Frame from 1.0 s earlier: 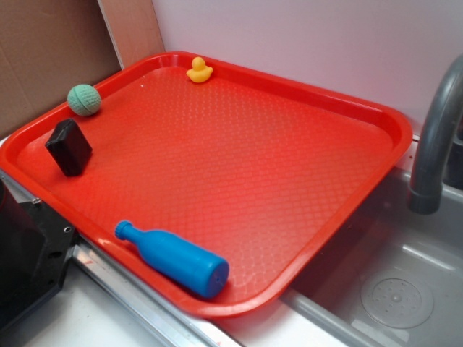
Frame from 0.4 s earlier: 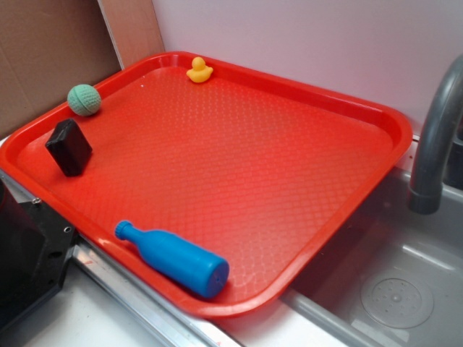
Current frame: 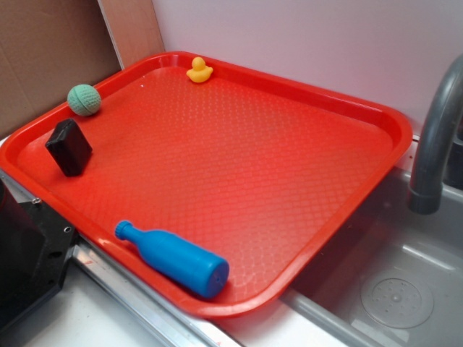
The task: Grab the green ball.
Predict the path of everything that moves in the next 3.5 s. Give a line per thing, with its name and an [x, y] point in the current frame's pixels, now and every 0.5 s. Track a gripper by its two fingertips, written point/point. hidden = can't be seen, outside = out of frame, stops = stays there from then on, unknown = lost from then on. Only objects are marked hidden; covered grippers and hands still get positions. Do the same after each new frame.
green ball: [84, 100] [84, 100] [85, 100] [89, 99] [92, 98] [79, 63] [66, 28] [55, 0]
robot's right gripper: outside [29, 23]/[84, 18] [32, 66]/[86, 57] [53, 103]/[101, 96] [66, 113]/[108, 108] [70, 107]/[97, 103] [64, 30]/[89, 28] [57, 6]/[71, 9]

